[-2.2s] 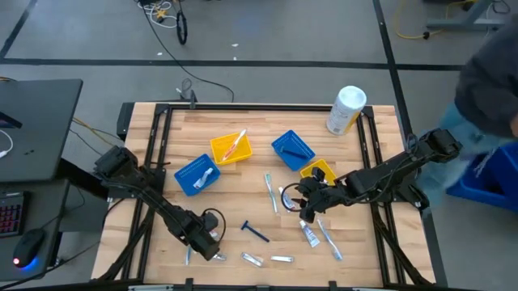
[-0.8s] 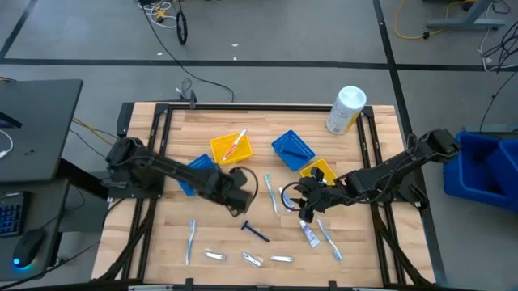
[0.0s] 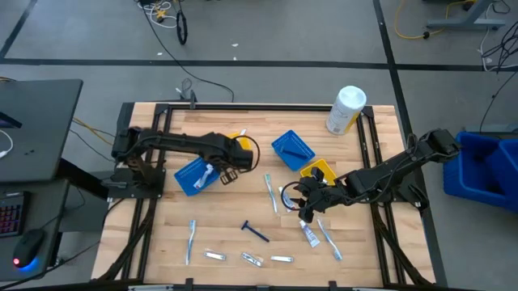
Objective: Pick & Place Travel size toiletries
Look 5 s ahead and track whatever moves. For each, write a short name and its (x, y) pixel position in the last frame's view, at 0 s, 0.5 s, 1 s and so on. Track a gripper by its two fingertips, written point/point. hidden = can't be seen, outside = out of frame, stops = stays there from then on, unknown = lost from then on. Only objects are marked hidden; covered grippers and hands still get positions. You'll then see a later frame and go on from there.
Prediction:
white and blue toothpaste tube: (214, 165) (202, 161) hidden hidden hidden hidden (195, 171) stops
robot's left gripper: (217, 156)/(220, 161) (201, 155)/(203, 160) (196, 167)/(199, 172) (199, 174)/(203, 179) (206, 170)/(211, 177) (231, 182)/(234, 191) (240, 201)/(242, 210) (246, 214)/(247, 224) (247, 225)/(248, 235) (244, 230)/(244, 240) (243, 229)/(243, 238)
robot's right gripper: (291, 199)/(294, 189) (291, 199)/(294, 189) (291, 199)/(294, 189) (291, 199)/(294, 189) (291, 199)/(294, 189) (290, 199)/(293, 189) (290, 201)/(293, 192) (289, 206)/(292, 196) (290, 220)/(292, 210) (284, 226)/(286, 216) (270, 210)/(274, 201)

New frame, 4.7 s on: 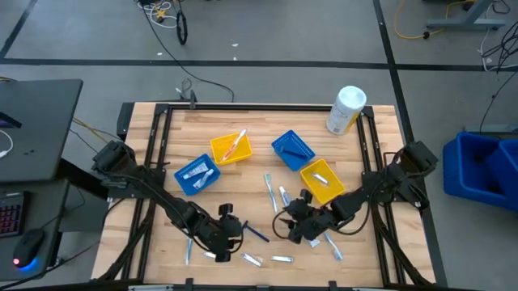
teal and white toothbrush: (271, 192) (271, 192) (271, 192) (268, 192) (264, 192) (252, 174) (244, 152) (241, 151) stops
robot's left gripper: (243, 230)/(243, 240) (243, 228)/(243, 238) (243, 228)/(243, 237) (244, 227)/(244, 236) (231, 218)/(233, 227) (221, 204)/(223, 213) stops
robot's right gripper: (280, 218)/(283, 208) (270, 200)/(274, 193) (270, 197)/(275, 191) (271, 198)/(276, 192) (270, 197)/(271, 197) (254, 175)/(254, 175) (255, 149)/(255, 148) (248, 148)/(247, 146) (246, 149)/(244, 141) (269, 163)/(268, 153) (297, 198)/(298, 188)

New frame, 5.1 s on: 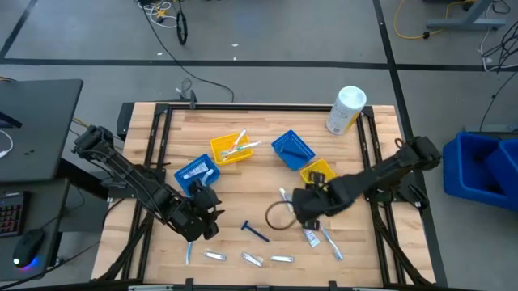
dark blue razor: (255, 231) (255, 231) (255, 231) (255, 231) (257, 222) (261, 202) (280, 165) (291, 146) stops
robot's left gripper: (222, 202)/(225, 210) (224, 207)/(227, 215) (222, 216)/(224, 224) (222, 217)/(223, 226) (222, 218)/(223, 226) (222, 218)/(223, 226) (222, 216)/(224, 224) (224, 214)/(226, 223) (227, 203)/(231, 211) (230, 198)/(234, 205) (230, 197)/(234, 204)
robot's right gripper: (302, 206)/(304, 196) (303, 237)/(304, 226) (278, 238)/(279, 226) (259, 237)/(260, 226) (262, 232)/(263, 227) (261, 219)/(261, 217) (288, 159)/(289, 157) (302, 149)/(303, 148) (298, 157)/(300, 155) (296, 158)/(300, 152) (294, 162)/(298, 154)

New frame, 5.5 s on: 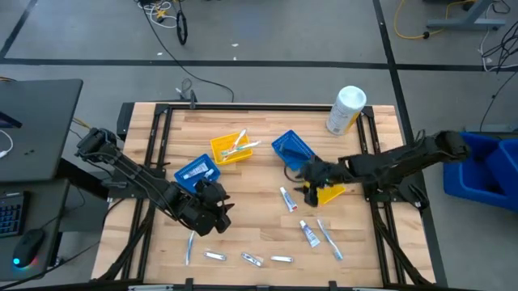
white and blue toothpaste tube: (309, 234) (308, 233) (305, 230) (294, 217) (283, 205) (279, 197) (278, 192) (275, 188) (273, 186) (254, 185) (217, 177)
robot's left gripper: (230, 197)/(234, 204) (230, 195)/(235, 202) (230, 196)/(235, 203) (230, 196)/(235, 203) (240, 193)/(245, 199) (255, 186)/(260, 191) (262, 183)/(267, 187) (264, 180)/(268, 184) (265, 180)/(268, 182) (256, 183)/(258, 185) (210, 168)/(213, 169)
robot's right gripper: (294, 189)/(296, 178) (310, 234)/(311, 223) (306, 236)/(308, 227) (301, 233)/(301, 229) (277, 207)/(277, 203) (272, 197)/(273, 193) (274, 194)/(274, 191) (272, 190)/(272, 187) (271, 187)/(272, 184) (273, 191)/(273, 182) (277, 193)/(278, 182)

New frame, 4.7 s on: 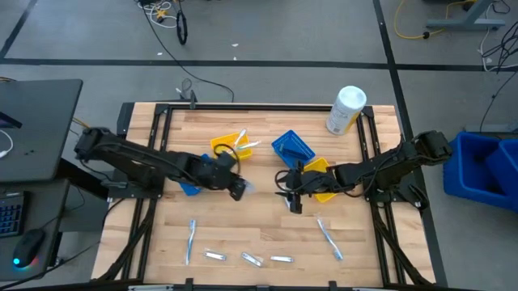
white and blue toothpaste tube: (242, 185) (201, 171) (198, 175) (197, 177) (197, 177) hidden (197, 178) stops
light blue and white toothbrush: (190, 242) (190, 242) (190, 242) (190, 242) (190, 242) (190, 242) (190, 242) (190, 242) (190, 242) (194, 238) (218, 218)
robot's left gripper: (242, 178)/(245, 181) (198, 165)/(201, 167) (186, 171)/(189, 172) (191, 170)/(197, 172) (208, 159)/(217, 164) (233, 182)/(238, 189) (211, 214)/(217, 220) (183, 232)/(192, 237) (187, 235)/(195, 239) (191, 234)/(191, 234) (223, 220)/(223, 220)

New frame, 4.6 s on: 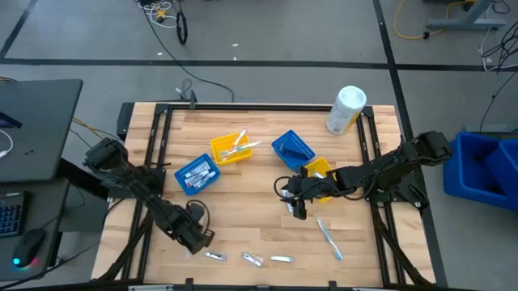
light blue and white toothbrush: (195, 237) (223, 213) (241, 153) (236, 141) (231, 145) (229, 146) hidden hidden (230, 147) stops
robot's left gripper: (196, 233)/(196, 234) (229, 213)/(230, 213) (248, 151)/(248, 152) (242, 134)/(242, 135) (236, 142)/(236, 143) (231, 141)/(234, 147) (226, 142)/(230, 150) (236, 162)/(239, 171) (243, 199)/(246, 209) (248, 216)/(249, 227) (249, 218)/(250, 229)
robot's right gripper: (281, 200)/(282, 190) (280, 200)/(281, 190) (279, 199)/(280, 190) (279, 199)/(280, 190) (283, 200)/(284, 190) (287, 203)/(288, 193) (304, 213)/(305, 202) (304, 215)/(305, 204) (302, 216)/(303, 205) (306, 225)/(307, 215) (310, 232)/(310, 223)

